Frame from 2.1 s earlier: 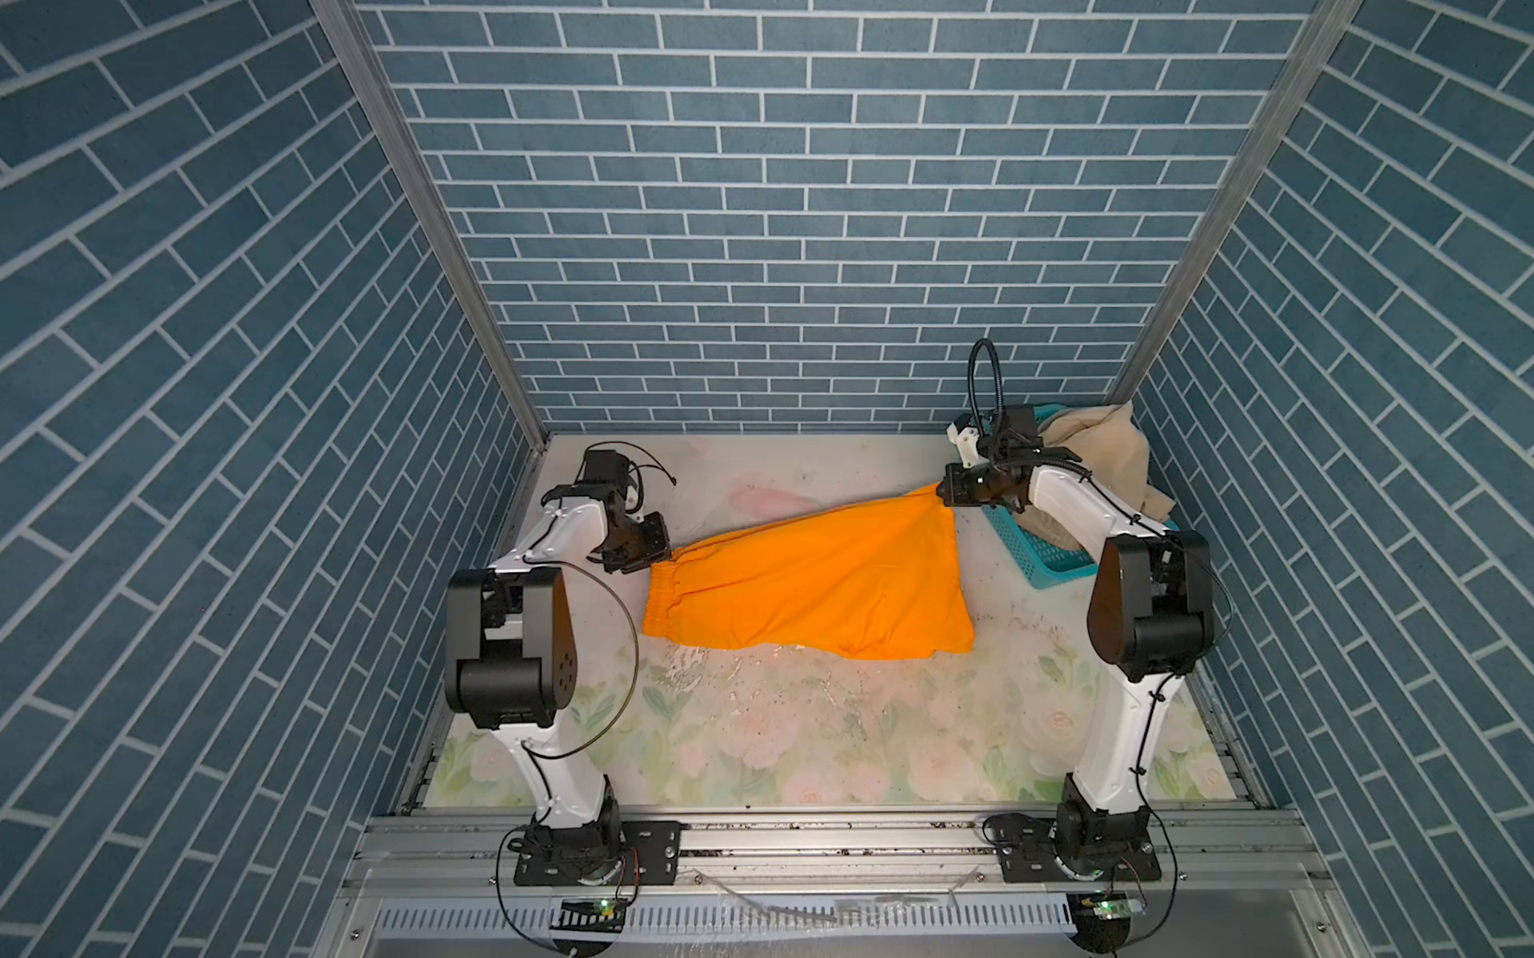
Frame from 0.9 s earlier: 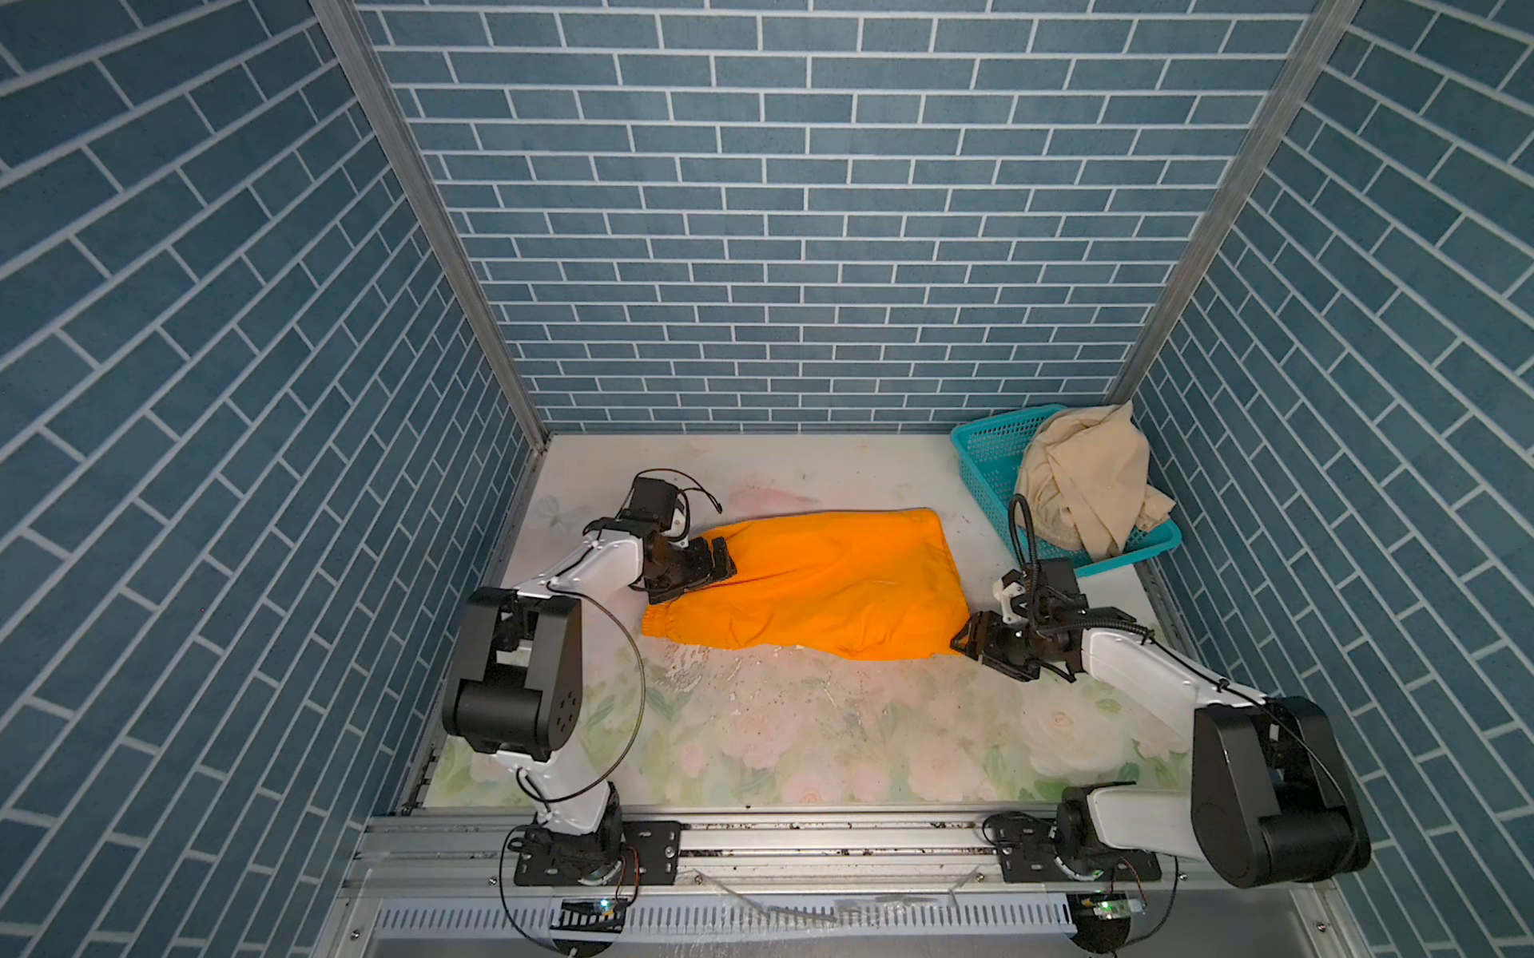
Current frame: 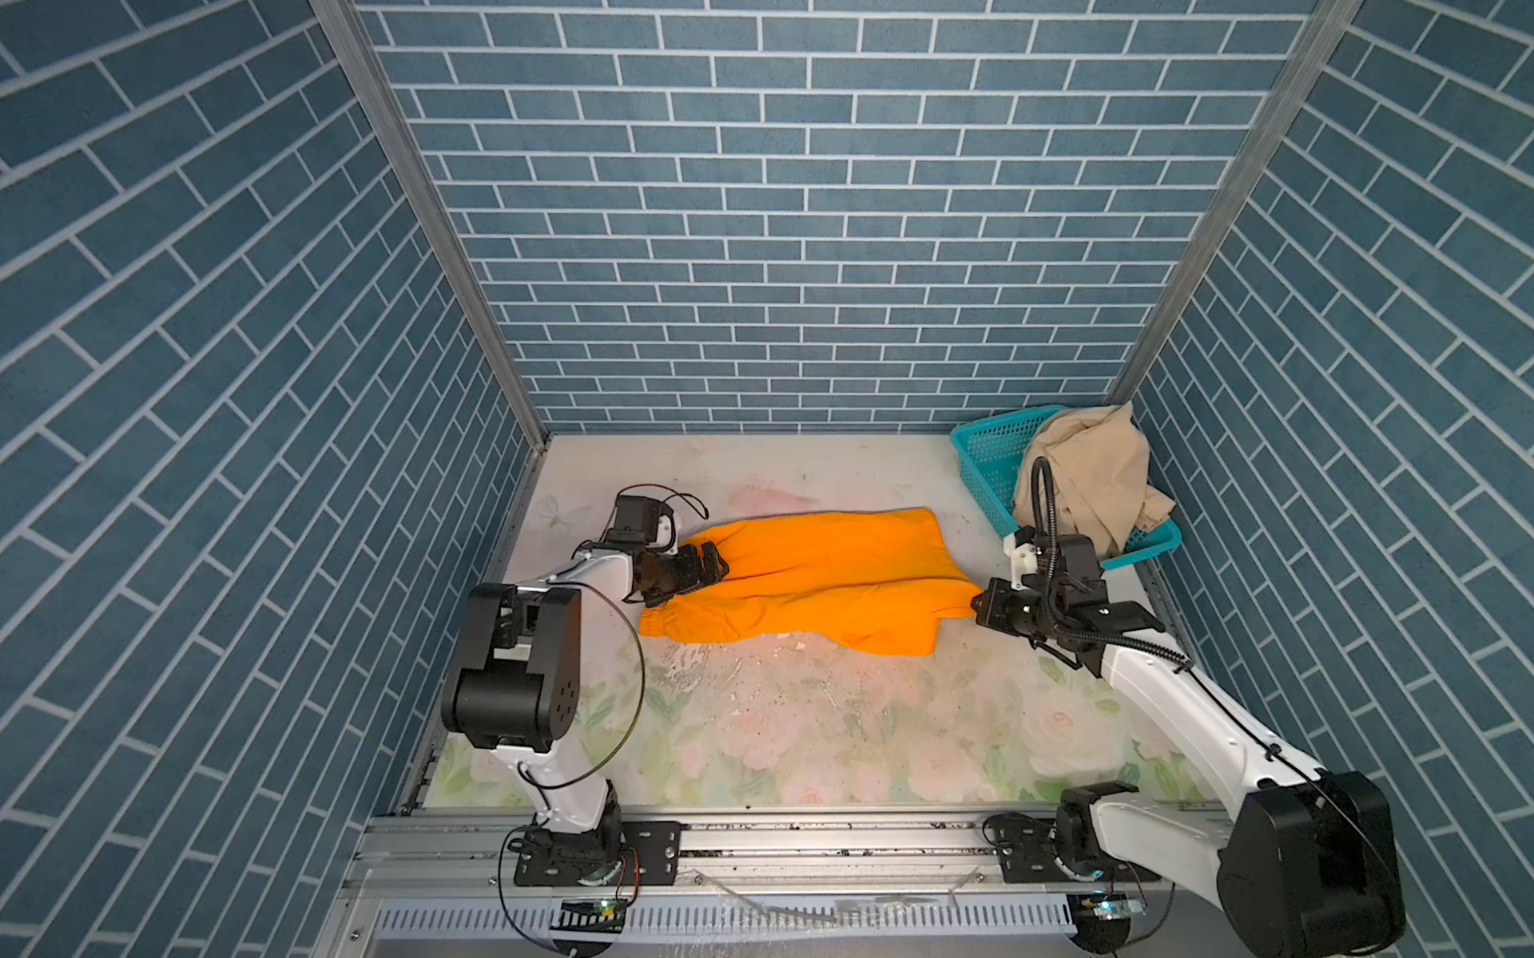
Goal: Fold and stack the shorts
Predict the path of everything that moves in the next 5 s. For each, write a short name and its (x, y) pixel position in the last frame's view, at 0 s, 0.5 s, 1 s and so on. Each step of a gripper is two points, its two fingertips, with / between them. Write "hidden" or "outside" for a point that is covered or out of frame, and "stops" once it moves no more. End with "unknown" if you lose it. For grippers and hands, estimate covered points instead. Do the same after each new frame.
robot's left gripper: (679, 587)/(725, 570) (680, 587)/(726, 570) (680, 588)/(726, 570) (680, 589)/(724, 570) (673, 590)/(717, 570) (653, 581)/(705, 562) (651, 589)/(705, 572) (747, 602)/(801, 615) (768, 621)/(818, 648) (791, 620)/(838, 652) (815, 623)/(860, 658)
robot's right gripper: (974, 603)/(976, 603) (971, 644)/(996, 655) (906, 653)/(930, 671) (897, 642)/(916, 666) (898, 616)/(911, 639) (889, 591)/(909, 610) (932, 627)/(963, 651) (904, 637)/(932, 662) (883, 602)/(912, 617) (890, 612)/(923, 625) (893, 627)/(920, 633)

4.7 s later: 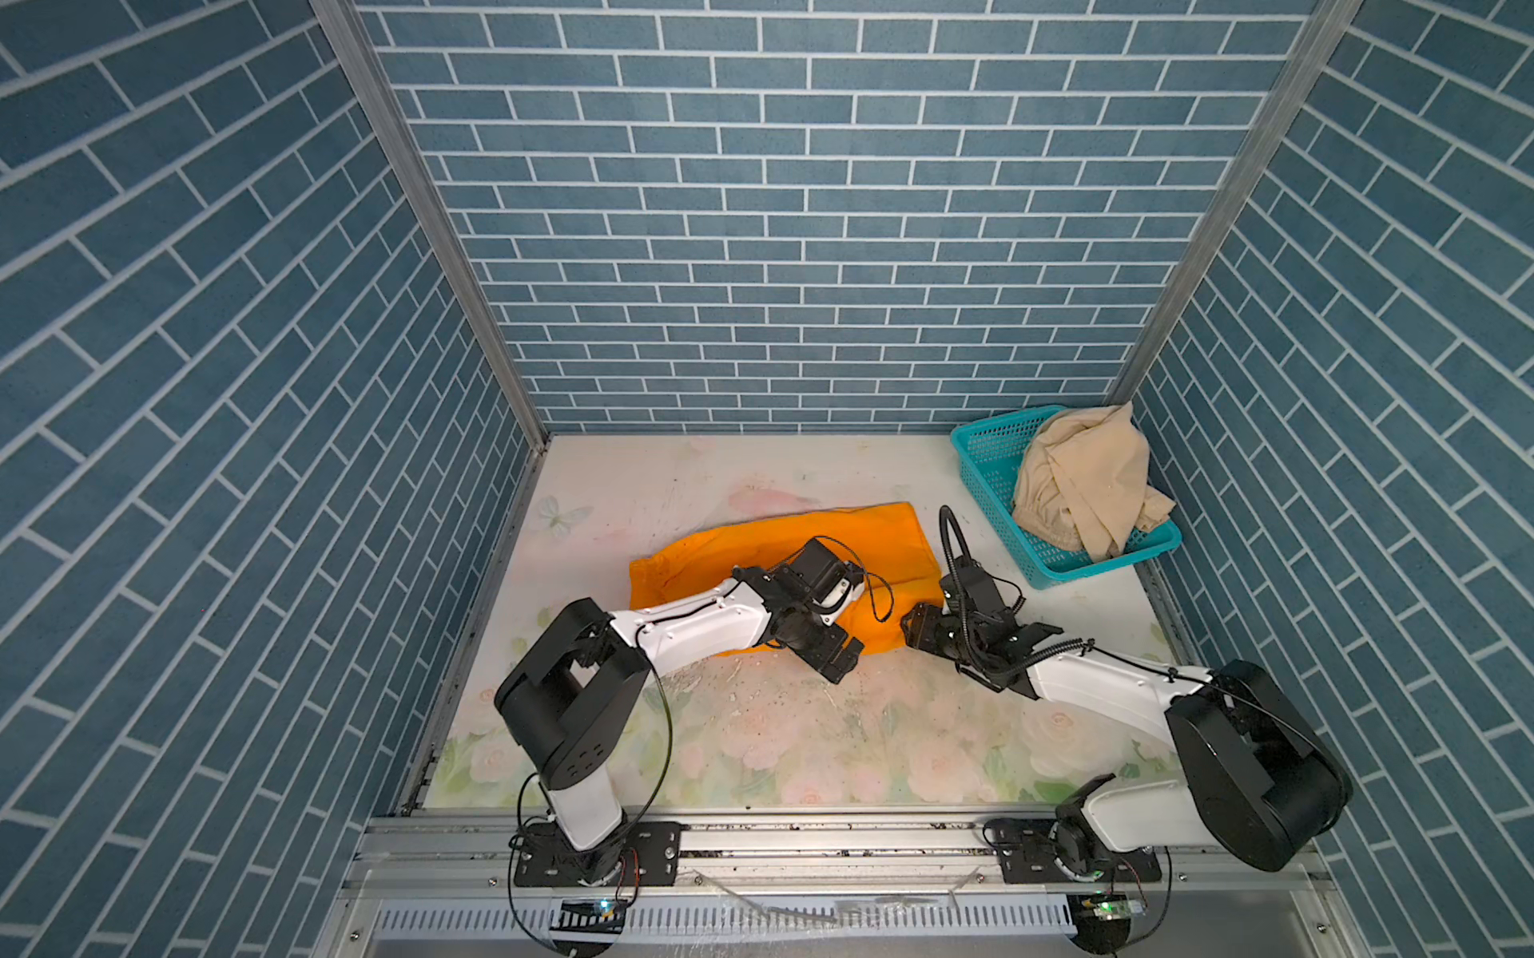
robot's left gripper: (807, 629)/(853, 665) (822, 619)/(867, 656) (832, 619)/(874, 660) (837, 617)/(863, 639) (833, 609)/(874, 641) (855, 604)/(857, 605) (857, 605)/(859, 606) (855, 605)/(857, 606) (853, 606)/(855, 607) (854, 613)/(856, 614) (860, 628)/(864, 630)
robot's right gripper: (901, 622)/(930, 630) (892, 625)/(902, 627) (888, 589)/(889, 589) (889, 604)/(891, 605) (882, 594)/(885, 594) (880, 589)/(893, 594) (890, 618)/(912, 632) (861, 614)/(876, 633) (884, 601)/(902, 617) (941, 619)/(973, 629) (931, 663)/(967, 671)

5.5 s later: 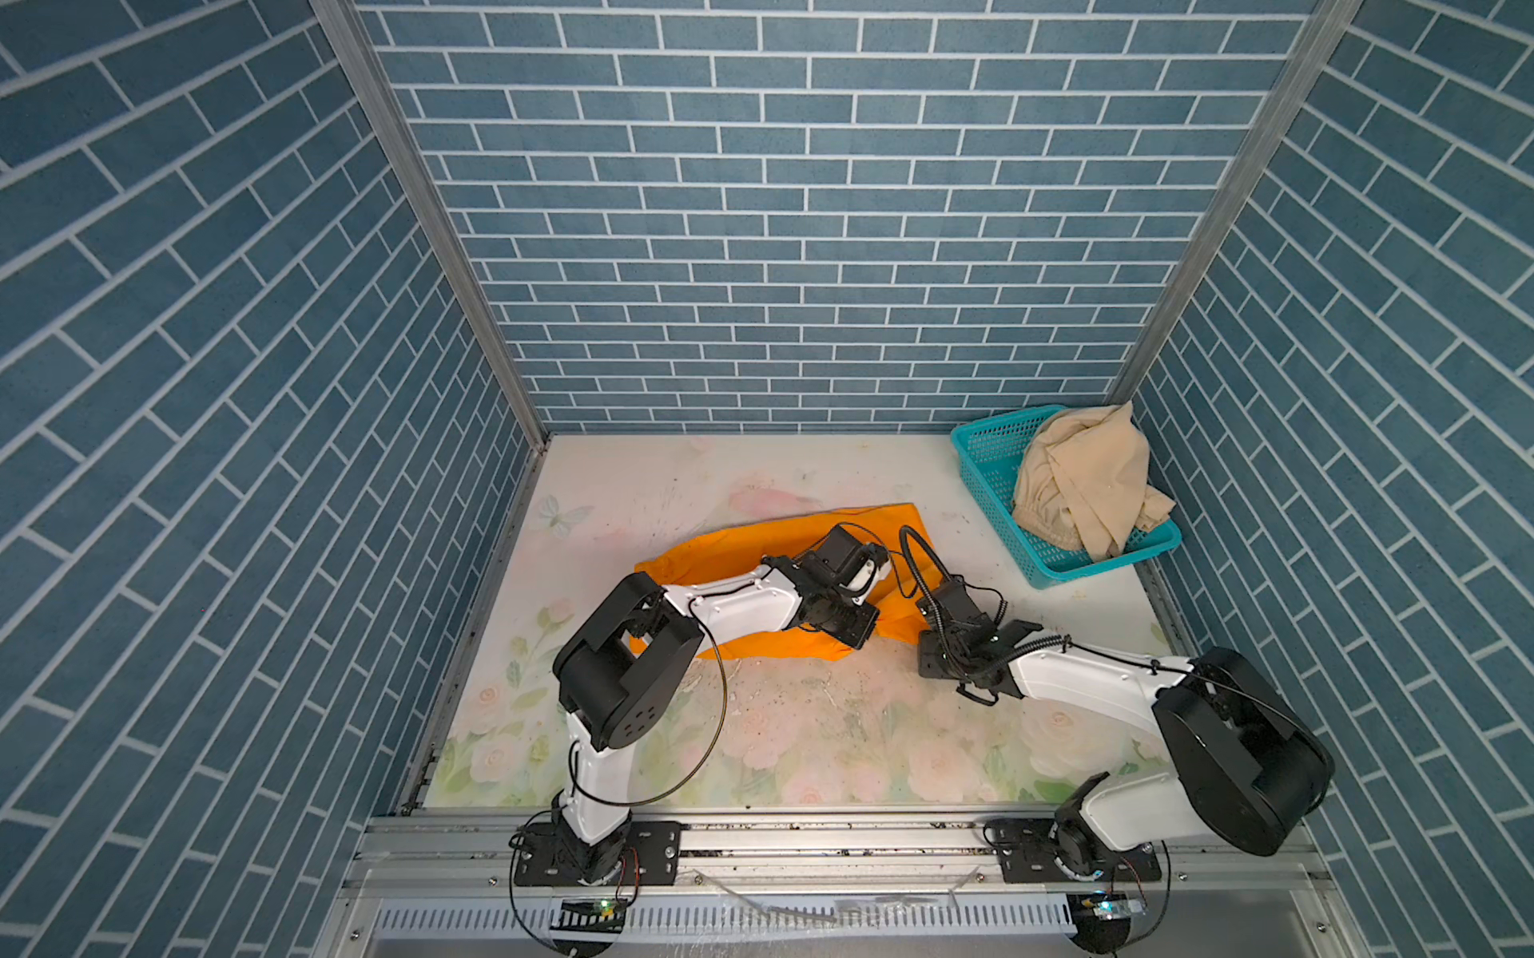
robot's left gripper: (866, 629)/(872, 632) (849, 623)/(893, 647) (823, 583)/(878, 606) (672, 616)/(732, 606) (636, 641)/(695, 622) (644, 646)/(701, 627) (638, 650)/(695, 632) (636, 657)/(692, 636) (562, 599)/(621, 563) (500, 640)/(555, 589) (520, 647)/(568, 596)
robot's right gripper: (923, 653)/(949, 654) (953, 662)/(977, 664) (949, 634)/(989, 641) (947, 639)/(950, 639) (973, 640)/(974, 640) (950, 639)/(985, 643) (961, 643)/(962, 643) (962, 654)/(991, 654) (775, 620)/(809, 586) (662, 666)/(684, 612) (662, 651)/(676, 609)

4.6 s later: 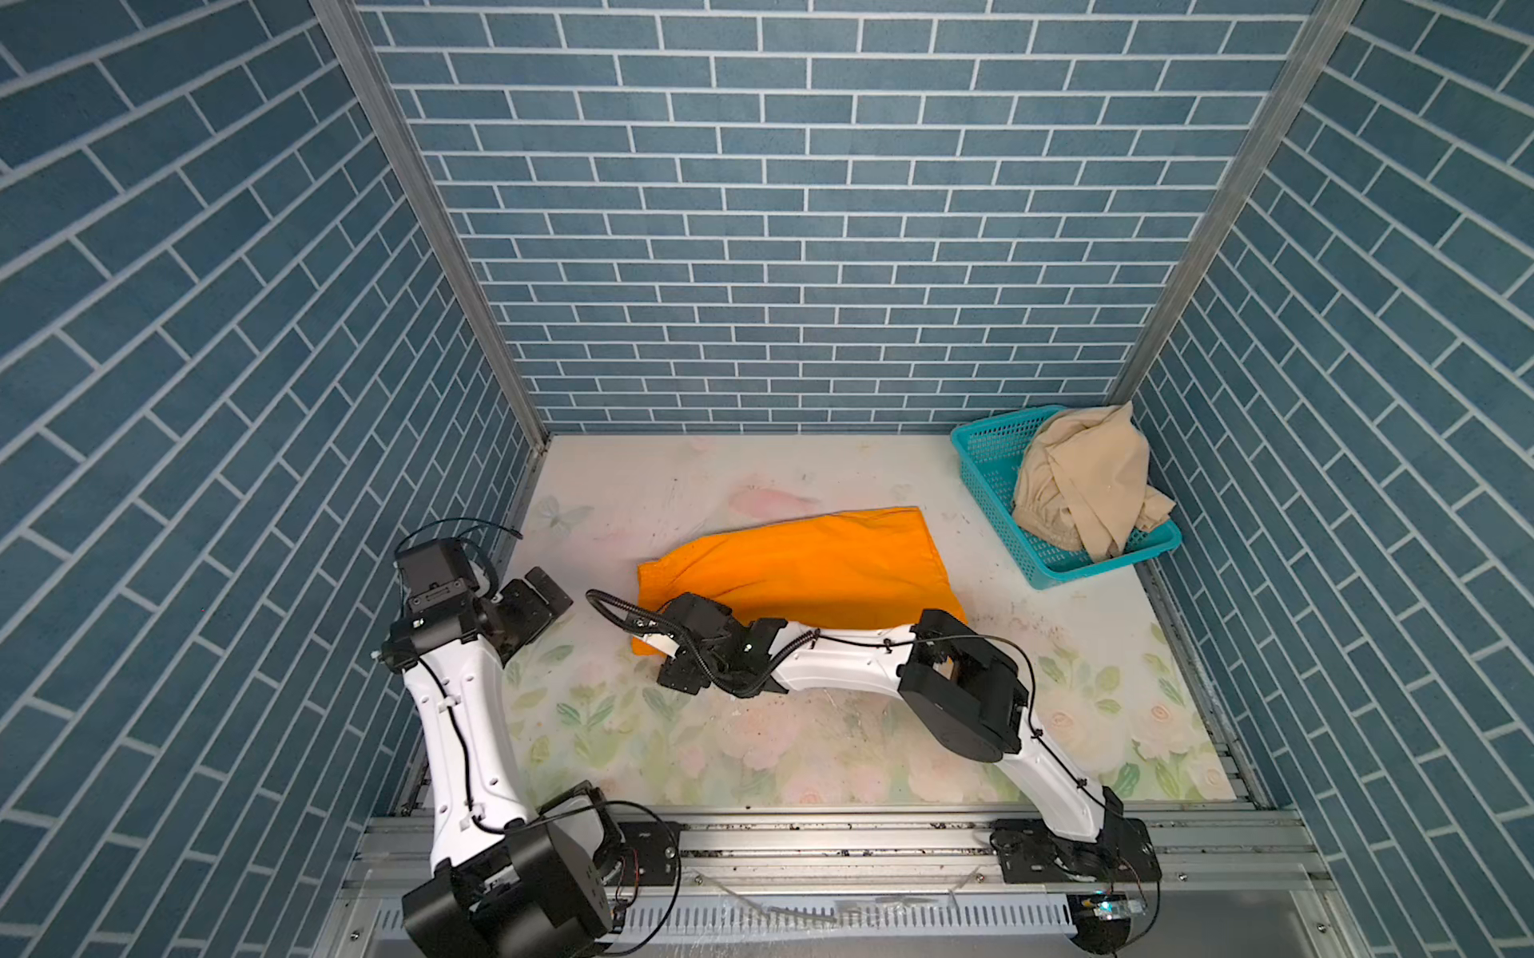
orange shorts: (808, 592) (808, 592) (810, 592) (814, 590) (812, 589) (807, 589) (771, 600) (736, 619) (764, 625) stops
robot's left gripper: (510, 647)/(561, 595) (520, 648)/(569, 596) (554, 655)/(591, 602) (619, 654)/(642, 604) (652, 627)/(673, 587) (657, 617)/(670, 597) (634, 594)/(638, 590) (637, 548)/(643, 546) (748, 546)/(754, 546) (800, 592)/(819, 594) (791, 566)/(853, 572)
robot's right gripper: (663, 664)/(684, 610) (665, 646)/(675, 615) (678, 639)/(679, 638) (681, 639)/(681, 637) (679, 638)/(680, 636) (674, 627)/(675, 626) (700, 607)/(721, 583) (848, 657)/(863, 648) (864, 688)/(877, 679) (858, 681)/(879, 667) (876, 654)/(905, 639)

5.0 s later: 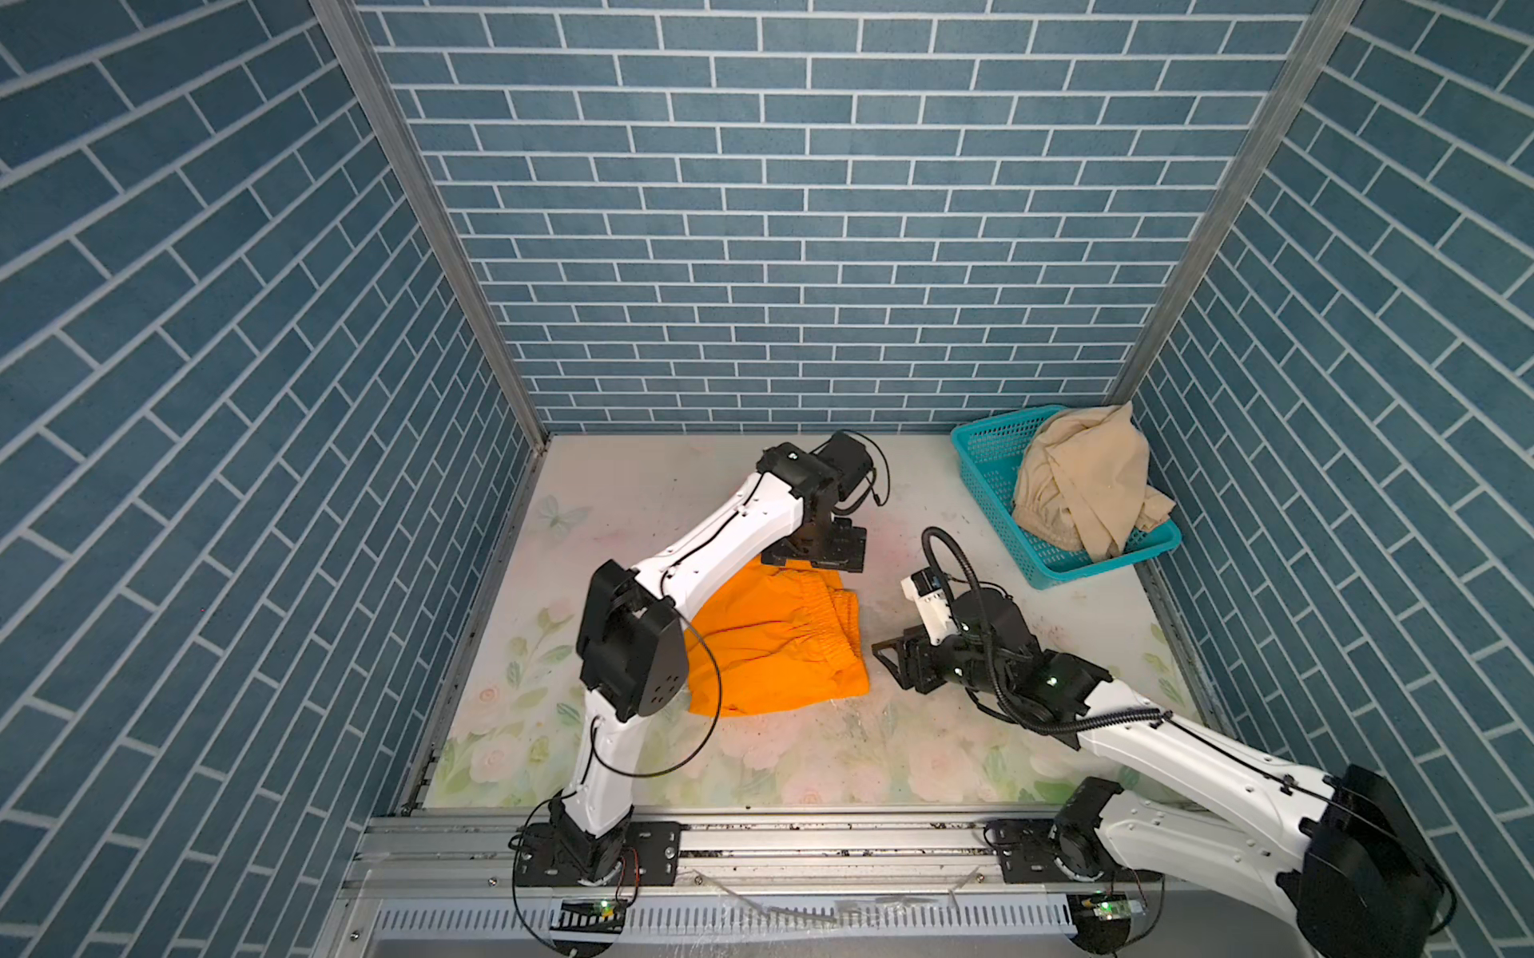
orange shorts: (772, 627) (772, 627) (772, 627) (772, 627) (744, 616) (688, 592) (623, 565) (602, 556) stops
robot's left gripper: (785, 561)/(847, 566) (722, 597)/(780, 592) (731, 594)/(786, 589) (687, 546)/(749, 534) (650, 576)/(712, 560) (605, 594)/(666, 569) (626, 652)/(674, 613) (585, 666)/(624, 615) (572, 644)/(609, 595) (556, 607)/(592, 562) (527, 575)/(571, 528)
robot's right gripper: (873, 649)/(902, 636) (841, 657)/(861, 648) (857, 675)/(882, 664) (846, 649)/(881, 645) (819, 650)/(842, 650) (710, 586)/(727, 585) (700, 590)/(725, 585) (833, 542)/(860, 541) (950, 519)/(982, 528) (1062, 503)/(1102, 522) (1077, 502)/(1119, 520)

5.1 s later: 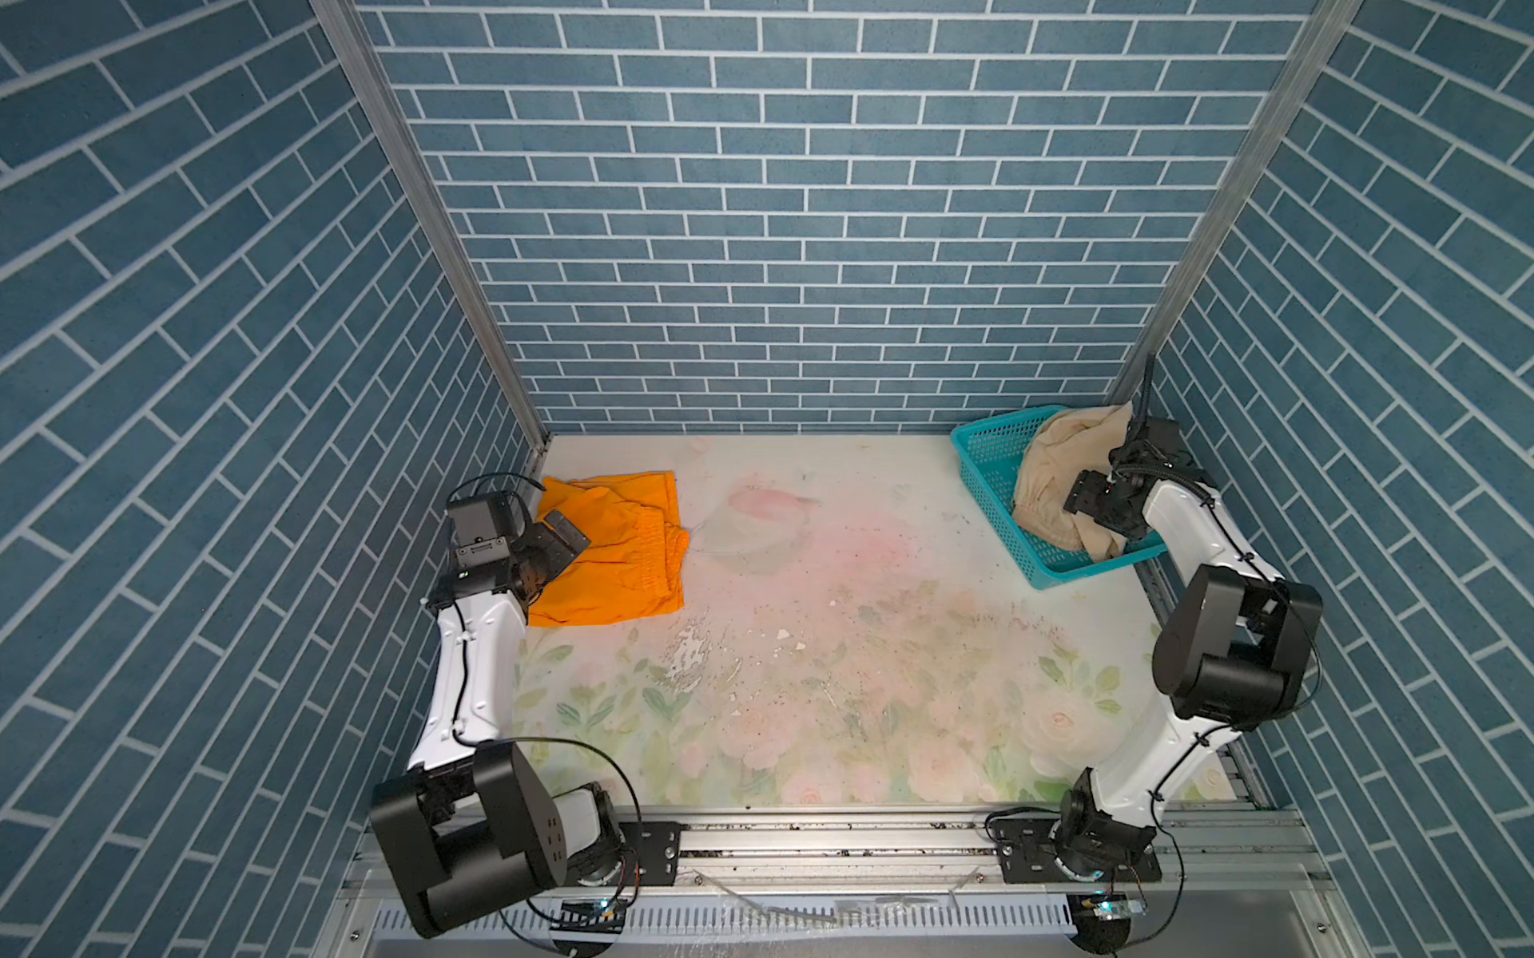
beige shorts: (1086, 481) (1079, 467) (1071, 445) (932, 435) (825, 500) (807, 532) (808, 532) (808, 532) (809, 525) (797, 513) (786, 534)
robot's left gripper: (529, 577)/(575, 531) (551, 577)/(600, 535) (579, 557)/(629, 525) (569, 530)/(624, 502) (580, 540)/(636, 515) (705, 567)/(763, 576) (815, 554)/(853, 601) (825, 535)/(858, 576) (811, 516)/(814, 518) (783, 418)/(787, 419) (774, 462)/(778, 463)
robot's right gripper: (1071, 502)/(1112, 519) (1074, 515)/(1076, 515) (1057, 408)/(1059, 408) (943, 336)/(945, 335) (831, 479)/(833, 479) (868, 497)/(891, 500) (961, 541)/(984, 553) (970, 573)/(991, 587) (974, 585)/(999, 597) (882, 592)/(906, 581) (821, 606)/(849, 591)

